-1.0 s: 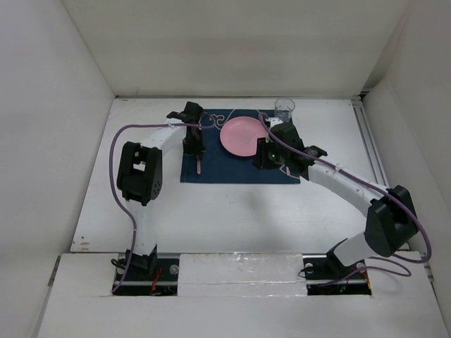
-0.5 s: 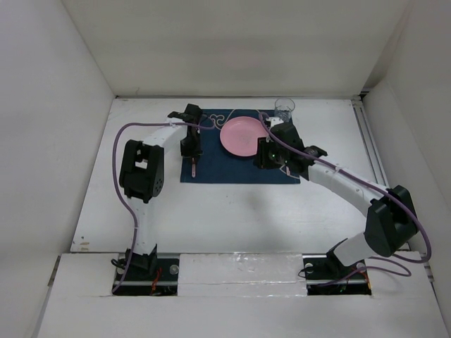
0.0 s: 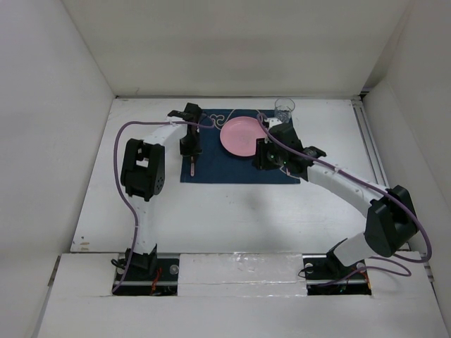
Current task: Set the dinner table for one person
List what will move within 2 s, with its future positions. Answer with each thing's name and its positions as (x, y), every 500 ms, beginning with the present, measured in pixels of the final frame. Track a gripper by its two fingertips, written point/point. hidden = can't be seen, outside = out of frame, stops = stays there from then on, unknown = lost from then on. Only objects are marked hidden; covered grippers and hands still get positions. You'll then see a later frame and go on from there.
robot's left gripper: (193, 162)/(194, 162) (193, 162)/(194, 162) (187, 163)/(198, 162) (162, 133)/(188, 126) (113, 166)/(137, 148)
robot's right gripper: (252, 164)/(258, 163) (252, 164)/(258, 163) (252, 164)/(258, 163) (262, 154)/(285, 152) (336, 148)/(364, 155)

